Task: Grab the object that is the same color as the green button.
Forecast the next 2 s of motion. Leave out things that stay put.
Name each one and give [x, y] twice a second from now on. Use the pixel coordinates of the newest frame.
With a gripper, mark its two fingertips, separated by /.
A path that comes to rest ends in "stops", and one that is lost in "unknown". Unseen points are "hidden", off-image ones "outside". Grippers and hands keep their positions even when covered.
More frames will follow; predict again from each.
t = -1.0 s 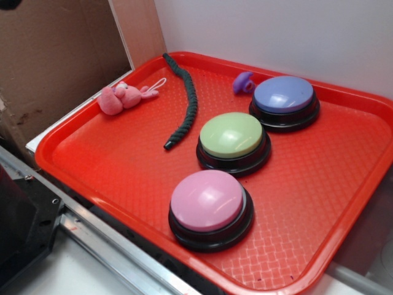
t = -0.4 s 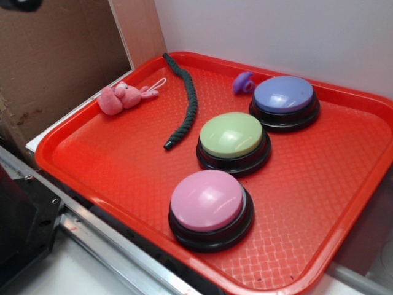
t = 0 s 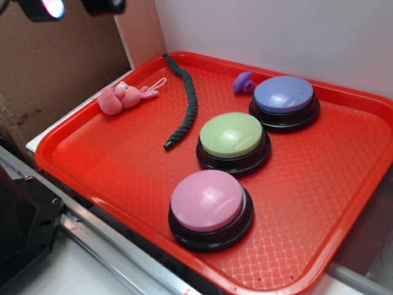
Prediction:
dark green rope: [192, 101] [192, 101] [192, 101] [179, 93] [167, 84]
robot's right gripper: [62, 18]/[110, 12] [141, 65]/[188, 51] [168, 103]/[209, 89] [180, 114]/[219, 102] [182, 102]/[194, 99]

